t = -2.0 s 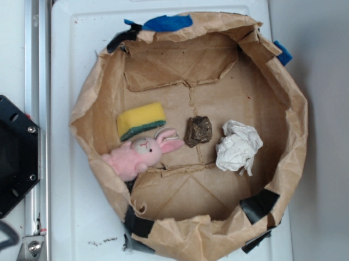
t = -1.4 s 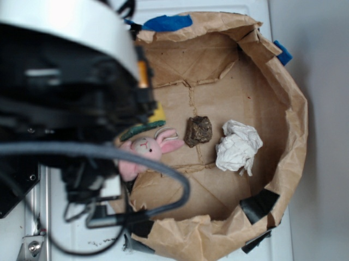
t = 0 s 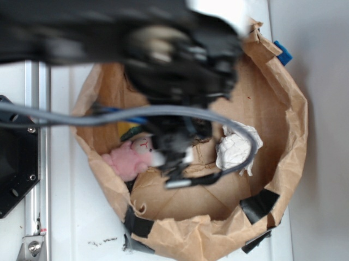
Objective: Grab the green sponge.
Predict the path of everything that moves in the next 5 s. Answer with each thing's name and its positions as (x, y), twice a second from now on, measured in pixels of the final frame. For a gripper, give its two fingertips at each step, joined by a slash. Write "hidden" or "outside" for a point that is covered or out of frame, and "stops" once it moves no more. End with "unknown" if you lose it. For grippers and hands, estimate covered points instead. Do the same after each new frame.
robot's right gripper: (163, 91)/(169, 158) (193, 93)/(199, 150) (168, 98)/(171, 151) (168, 93)/(169, 144) (151, 97)/(153, 149) (135, 108)/(142, 158) (120, 115)/(126, 166) (103, 129)/(109, 180) (102, 129)/(109, 181) (126, 118)/(136, 169) (141, 107)/(154, 155)

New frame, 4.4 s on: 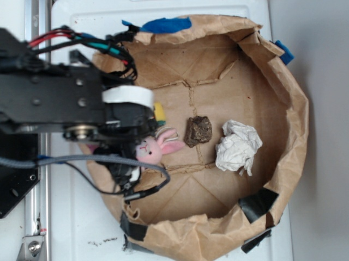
yellow and green sponge: (141, 121) (141, 121) (141, 121) (141, 121) (141, 121) (142, 121) (143, 122) (142, 122) (135, 123) (131, 119) (131, 116)
pink plush bunny: (140, 156) (140, 156) (139, 157) (139, 158) (140, 157) (142, 157) (152, 153) (157, 146) (130, 160) stops
crumpled white paper: (238, 147) (238, 147) (238, 147) (238, 147) (238, 147) (236, 148) (227, 156) (229, 153) (232, 146) (236, 143) (236, 143)
robot's right gripper: (120, 121)/(129, 172) (142, 107)/(155, 156) (123, 105)/(135, 154) (110, 106)/(121, 155) (134, 103)/(146, 151) (137, 100)/(149, 148) (151, 100)/(162, 146) (164, 102)/(174, 137) (161, 113)/(165, 131) (158, 113)/(161, 126) (165, 111)/(169, 125)

